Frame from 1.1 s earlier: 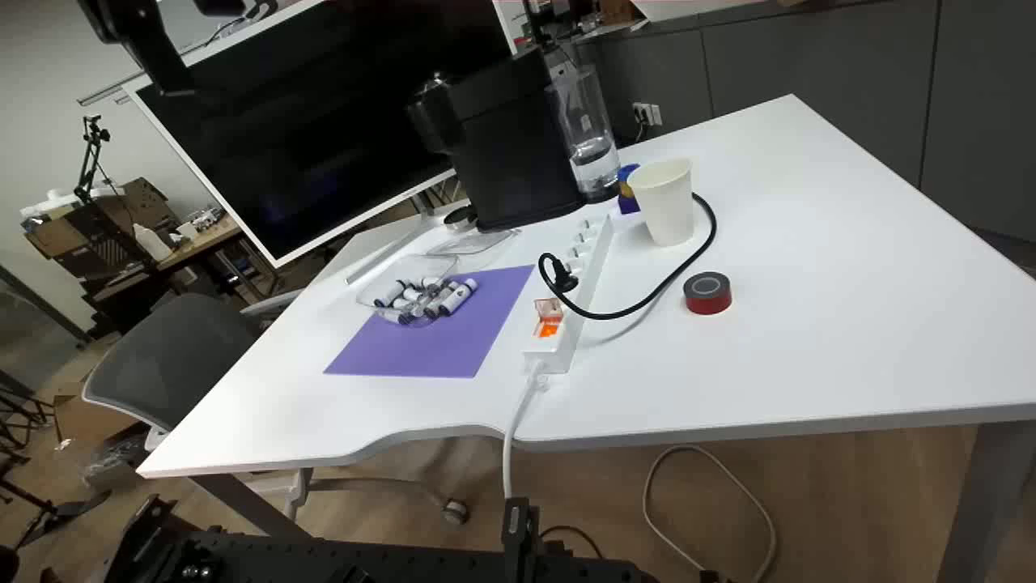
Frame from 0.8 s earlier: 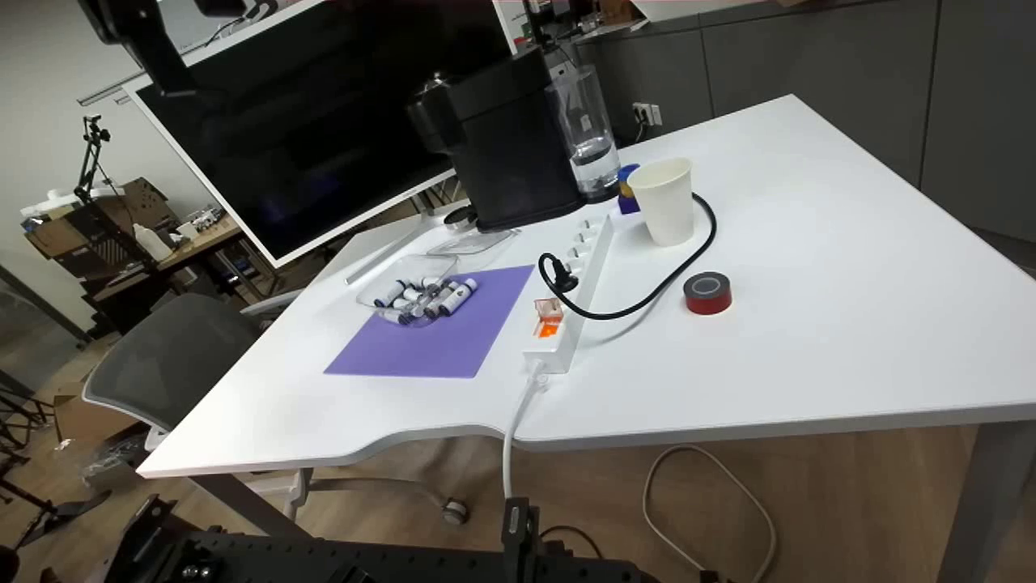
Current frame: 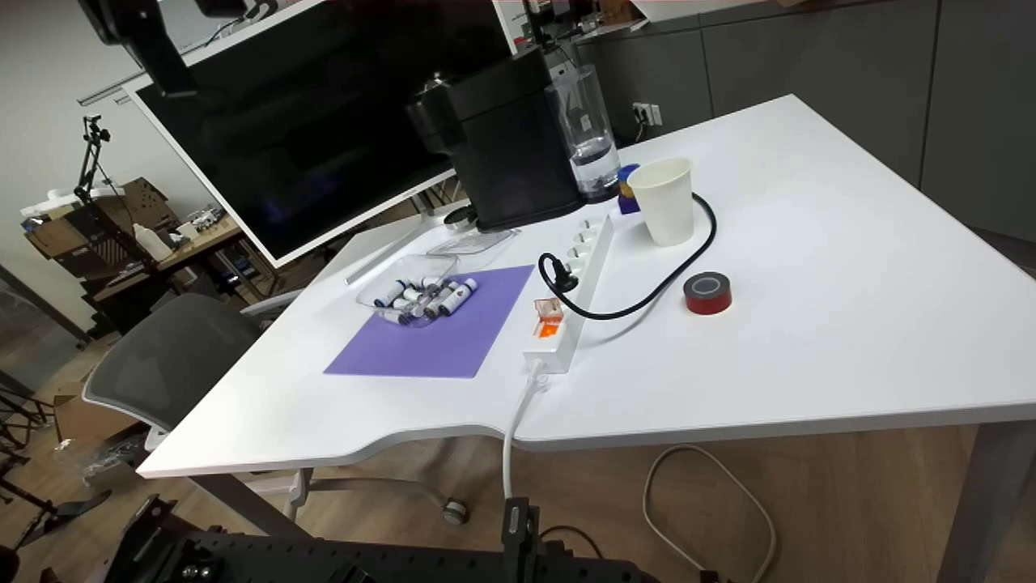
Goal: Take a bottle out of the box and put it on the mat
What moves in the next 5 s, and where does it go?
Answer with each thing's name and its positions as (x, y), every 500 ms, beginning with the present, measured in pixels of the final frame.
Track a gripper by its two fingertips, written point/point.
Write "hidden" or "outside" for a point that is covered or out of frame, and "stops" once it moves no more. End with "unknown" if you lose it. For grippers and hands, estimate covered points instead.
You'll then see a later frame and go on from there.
gripper: (230, 11)/(186, 87) (347, 86)/(295, 143) (399, 172)/(354, 206) (400, 234)/(357, 254) (380, 260)/(340, 270) (389, 259)/(350, 268) (402, 263)/(364, 271) (417, 270)/(380, 277) (426, 277)/(390, 284) (416, 288)/(396, 292) (410, 284)/(399, 286)

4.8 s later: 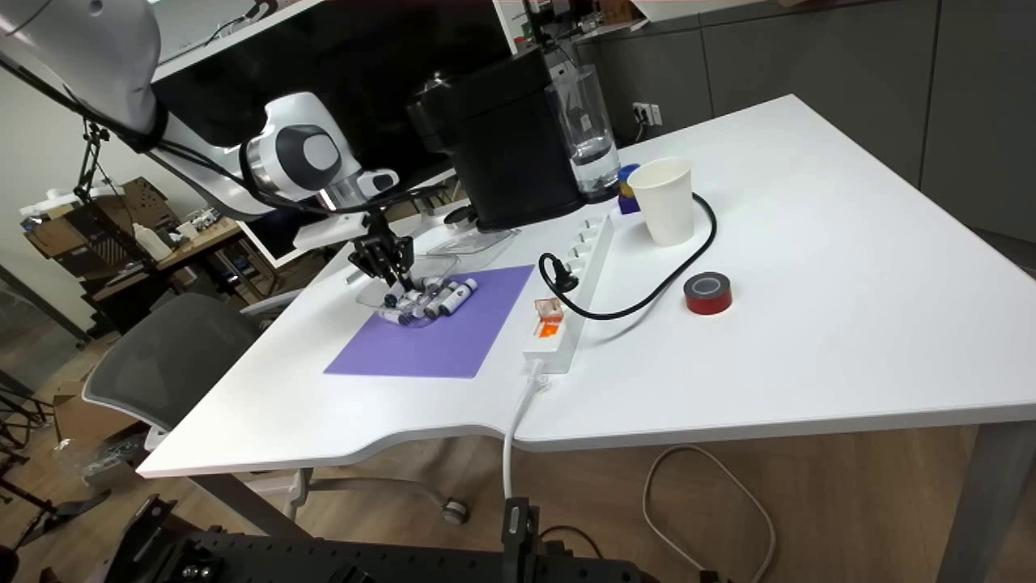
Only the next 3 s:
small white bottle with dark cap: (397, 291) (399, 260) (426, 240) (461, 267) (479, 299) stops
gripper: (410, 288)/(400, 290) (412, 261)/(401, 264) (441, 232)/(430, 235) (480, 259)/(469, 260) (495, 304)/(484, 303) (501, 289)/(473, 285) (472, 240)/(439, 236)

